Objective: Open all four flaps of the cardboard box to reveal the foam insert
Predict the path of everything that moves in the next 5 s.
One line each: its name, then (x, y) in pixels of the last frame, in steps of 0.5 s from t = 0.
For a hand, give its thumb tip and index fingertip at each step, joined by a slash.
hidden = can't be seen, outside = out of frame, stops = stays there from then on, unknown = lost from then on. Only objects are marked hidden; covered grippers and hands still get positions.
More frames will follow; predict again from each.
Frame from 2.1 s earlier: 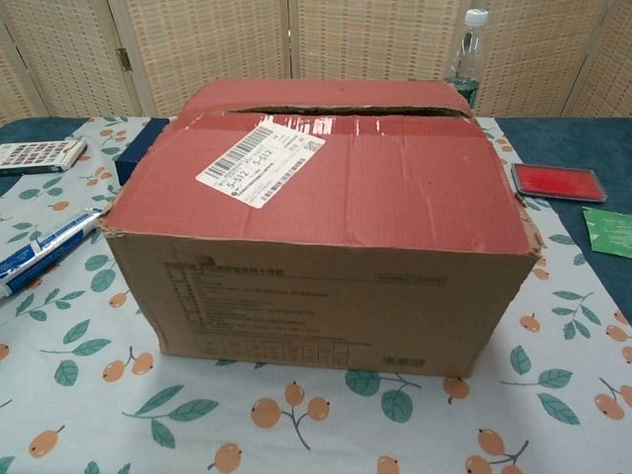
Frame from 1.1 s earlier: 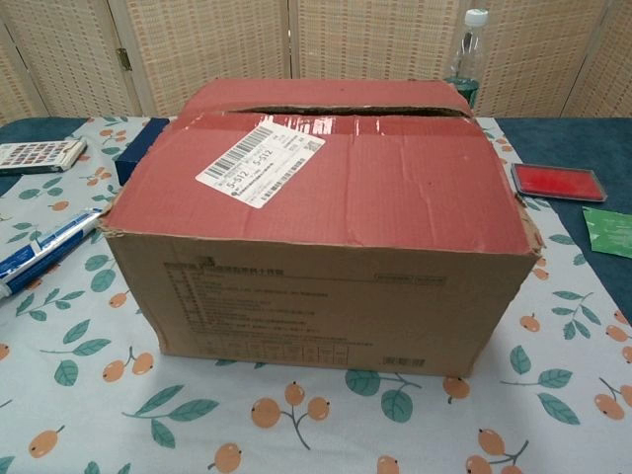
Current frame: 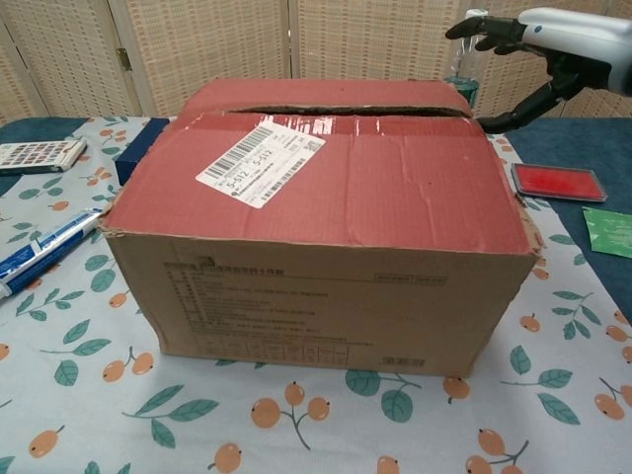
red and brown cardboard box: (322, 221) (322, 221) (322, 204) (322, 195) (322, 201) (322, 221) stops
right robot hand: (471, 122)/(446, 36) (451, 110)/(425, 25) (427, 46)/(407, 0) (411, 0)/(395, 0) outside outside (495, 15)/(460, 8) (518, 40)/(475, 27) (530, 44)/(474, 41) (538, 43)/(476, 51) (536, 43)/(465, 57)

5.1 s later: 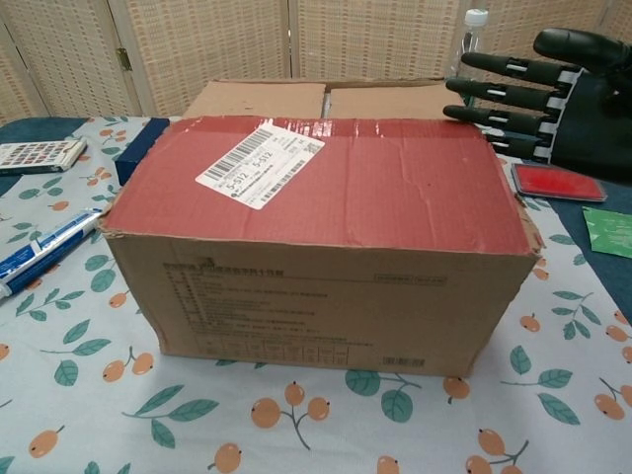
red and brown cardboard box: (322, 221) (318, 214) (305, 194) (297, 178) (301, 174) (306, 191) (299, 271) (291, 285) stops
right robot hand: (535, 43)/(462, 58) (531, 20)/(451, 29) (533, 0)/(450, 0) (543, 0)/(456, 0) outside outside (513, 0)/(420, 0) (438, 0)/(382, 10) (353, 15)/(373, 61) (276, 83)/(309, 107) (268, 126)/(296, 139)

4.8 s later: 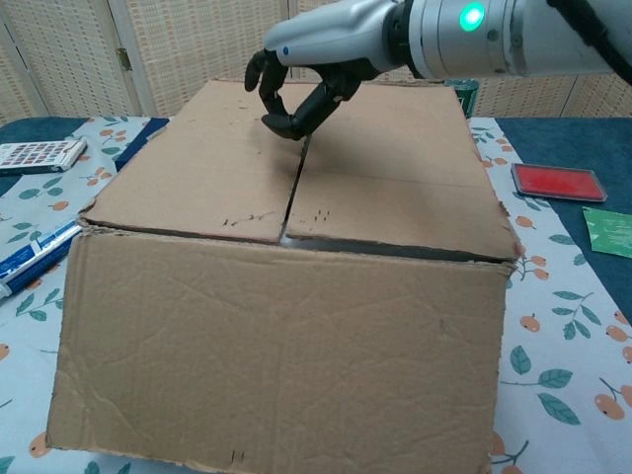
red and brown cardboard box: (291, 285) (291, 285) (293, 285) (301, 281) (301, 272) (308, 267) (303, 286) (301, 290) stops
left robot hand: outside outside outside outside outside outside outside outside outside (0, 20)/(26, 62) (155, 58)/(203, 127)
right robot hand: (264, 119)/(293, 133) (275, 135)/(301, 147) (300, 128)/(325, 141) (363, 38)/(369, 78) (456, 6)/(465, 25) outside outside outside outside outside outside

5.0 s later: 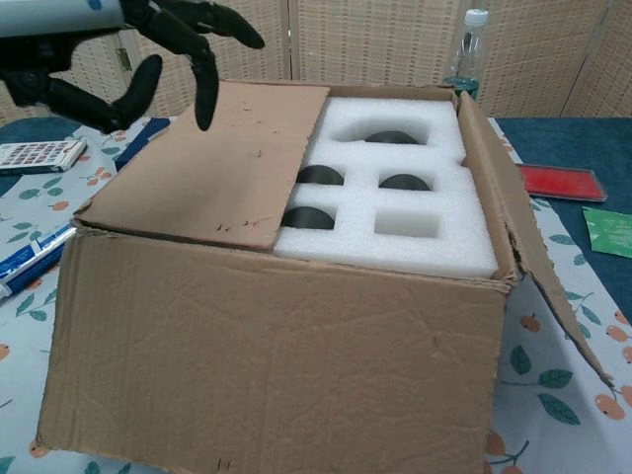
red and brown cardboard box: (301, 290) (301, 290) (301, 290) (301, 290) (299, 288) (293, 283) (284, 274) (279, 264) (274, 256) (266, 250) (260, 246)
left robot hand: (155, 58)/(203, 127) (275, 67)/(301, 129) (320, 91)/(333, 145) (318, 112)/(323, 161) (300, 105)/(298, 153) (282, 77)/(283, 126) (248, 30)/(254, 74) (219, 0)/(229, 32) outside outside outside

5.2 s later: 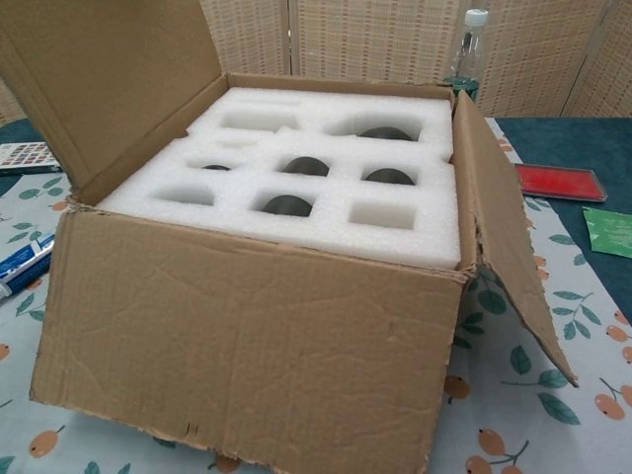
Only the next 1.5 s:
red and brown cardboard box: (258, 245) (278, 270) stops

